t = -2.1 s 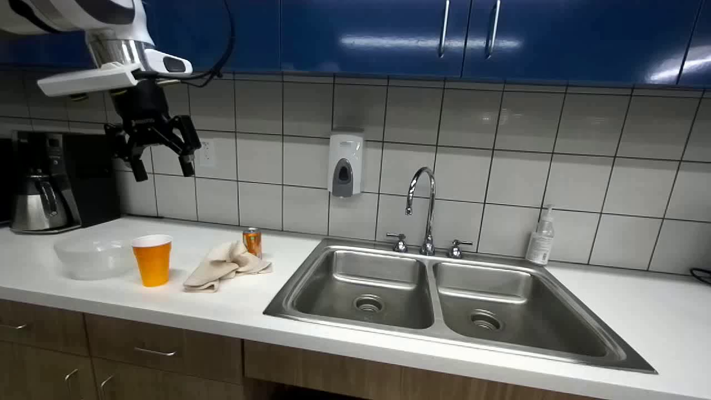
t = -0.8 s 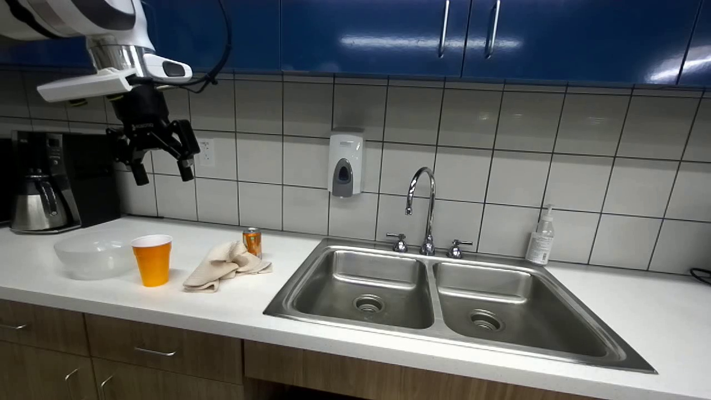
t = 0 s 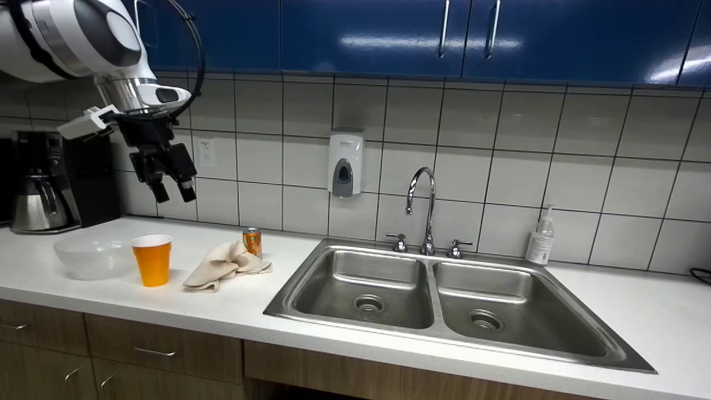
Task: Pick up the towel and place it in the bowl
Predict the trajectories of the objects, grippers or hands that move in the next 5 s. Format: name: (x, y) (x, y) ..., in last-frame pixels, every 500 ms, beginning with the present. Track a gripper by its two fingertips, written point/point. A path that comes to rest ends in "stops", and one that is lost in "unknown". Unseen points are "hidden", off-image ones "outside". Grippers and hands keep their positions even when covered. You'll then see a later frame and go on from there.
beige towel: (226, 266) (226, 266) (226, 266) (226, 266) (226, 266) (226, 266) (226, 266) (226, 267) (226, 268) (222, 267) (208, 254)
gripper: (191, 199)/(164, 201) (203, 210)/(180, 210) (220, 216)/(197, 213) (230, 225)/(207, 222) (239, 239)/(217, 235) (237, 254)/(215, 251) (235, 263)/(213, 259) (232, 266)/(217, 263) (225, 266)/(223, 266) (218, 262)/(217, 262) (206, 239)/(205, 238)

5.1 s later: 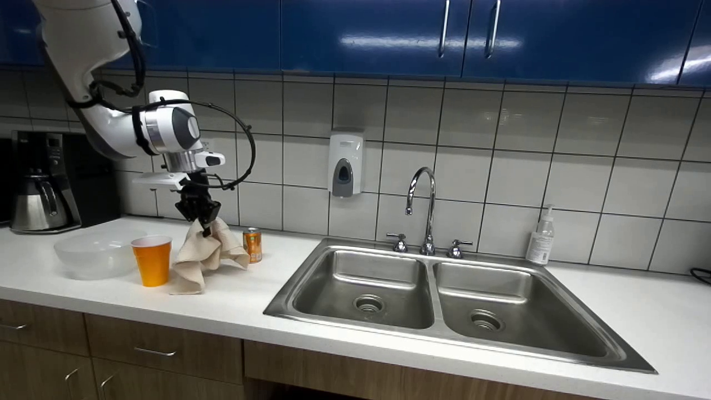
beige towel: (206, 252) (214, 227) (211, 204) (191, 180) (162, 166) (135, 166) (109, 169) (80, 166) (81, 179) (97, 199) (97, 211)
gripper: (207, 236)/(205, 235) (212, 210)/(210, 209) (209, 187)/(207, 187) (187, 162)/(185, 162) (158, 145)/(156, 145) (130, 146)/(127, 146) (101, 147)/(98, 147) (65, 138)/(63, 139) (75, 158)/(72, 158) (90, 179)/(87, 180) (89, 192)/(87, 192)

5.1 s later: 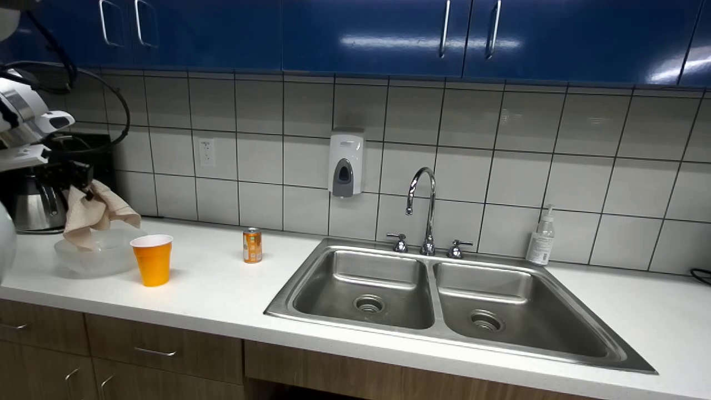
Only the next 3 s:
beige towel: (97, 214) (95, 231) (94, 242) stops
gripper: (91, 198)/(89, 198) (93, 213)/(90, 213) (97, 222)/(90, 223) (107, 216)/(82, 220) (112, 194)/(80, 199) (130, 181)/(99, 185) (156, 179)/(125, 182)

